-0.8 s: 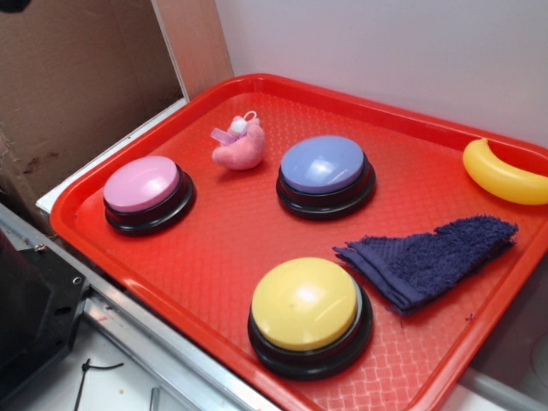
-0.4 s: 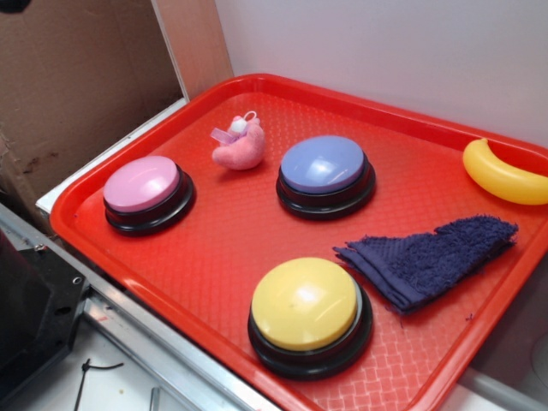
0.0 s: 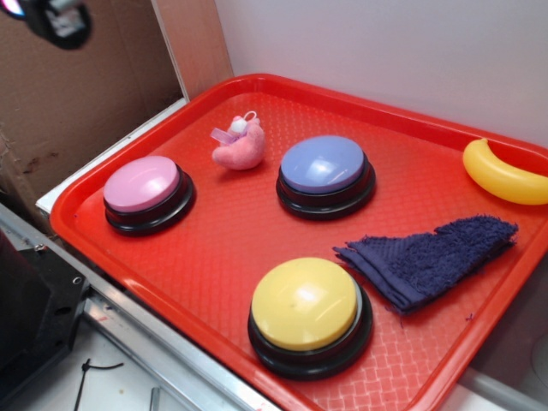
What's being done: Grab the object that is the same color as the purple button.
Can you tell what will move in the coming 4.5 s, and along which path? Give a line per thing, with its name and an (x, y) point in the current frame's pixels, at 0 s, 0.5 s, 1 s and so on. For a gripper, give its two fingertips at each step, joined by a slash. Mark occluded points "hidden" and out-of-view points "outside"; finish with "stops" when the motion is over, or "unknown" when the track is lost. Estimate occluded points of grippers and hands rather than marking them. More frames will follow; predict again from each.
dark purple folded towel: (426, 260) (426, 260) (426, 260) (426, 260) (428, 261) (430, 262) (430, 261) (411, 245) (330, 166) (222, 63)
robot's right gripper: (47, 19)/(83, 43) (208, 78)/(234, 113) (337, 151)/(368, 198) (419, 203)/(449, 264) (428, 237)/(453, 295) (452, 262)/(465, 302) (453, 270)/(461, 294) (430, 254)/(438, 270) (352, 154)/(364, 166) (215, 39)/(230, 44)

